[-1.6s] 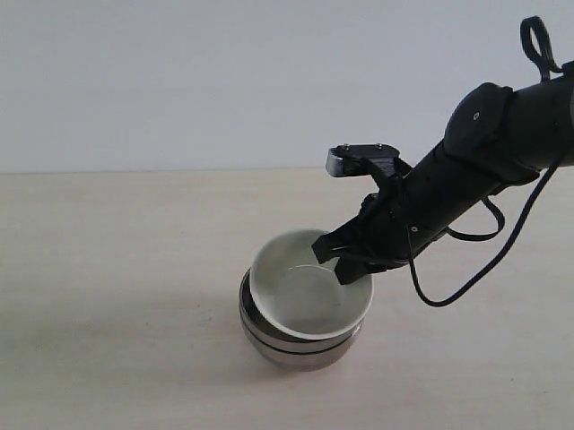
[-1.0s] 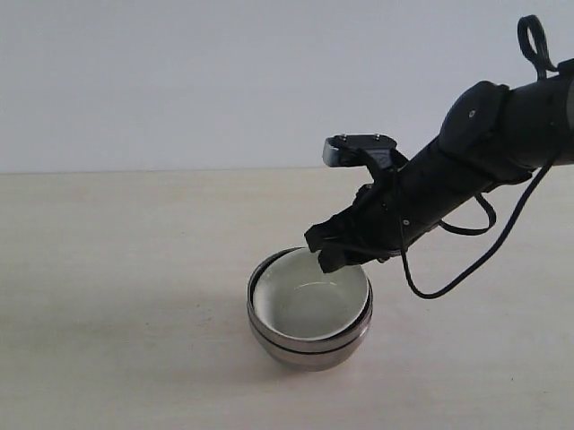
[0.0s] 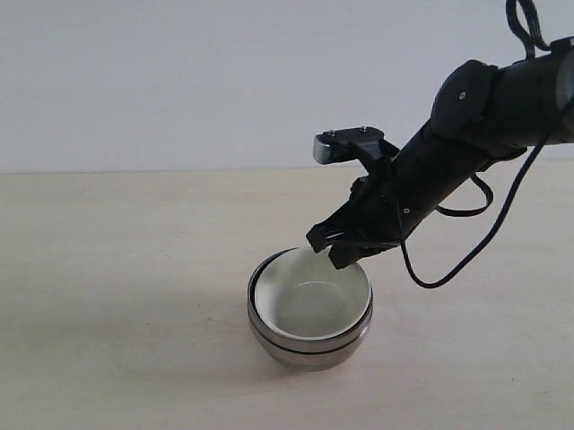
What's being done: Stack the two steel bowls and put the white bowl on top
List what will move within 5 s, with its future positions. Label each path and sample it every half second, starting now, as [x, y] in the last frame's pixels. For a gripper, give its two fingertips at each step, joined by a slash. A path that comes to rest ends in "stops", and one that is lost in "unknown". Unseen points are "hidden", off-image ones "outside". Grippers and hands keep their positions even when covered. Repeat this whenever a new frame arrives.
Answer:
robot's right gripper: [331, 260]/[332, 260] [336, 261]/[336, 261] [325, 261]/[325, 261] [345, 230]/[345, 230] [365, 257]/[365, 256] [356, 272]/[356, 272] [309, 258]/[310, 258] [288, 317]/[288, 317] [303, 316]/[303, 316] [289, 311]/[290, 310] [309, 288]/[309, 288]

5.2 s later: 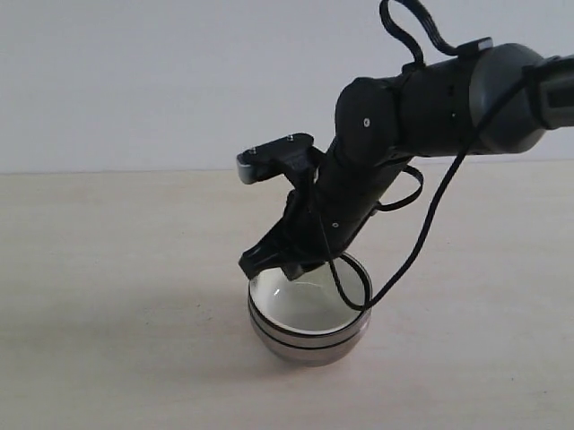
robot's right gripper: [283, 272]/[283, 272] [235, 297]/[235, 297] [241, 286]/[241, 286] [237, 210]/[238, 209] [298, 132]/[298, 132] outside outside stops

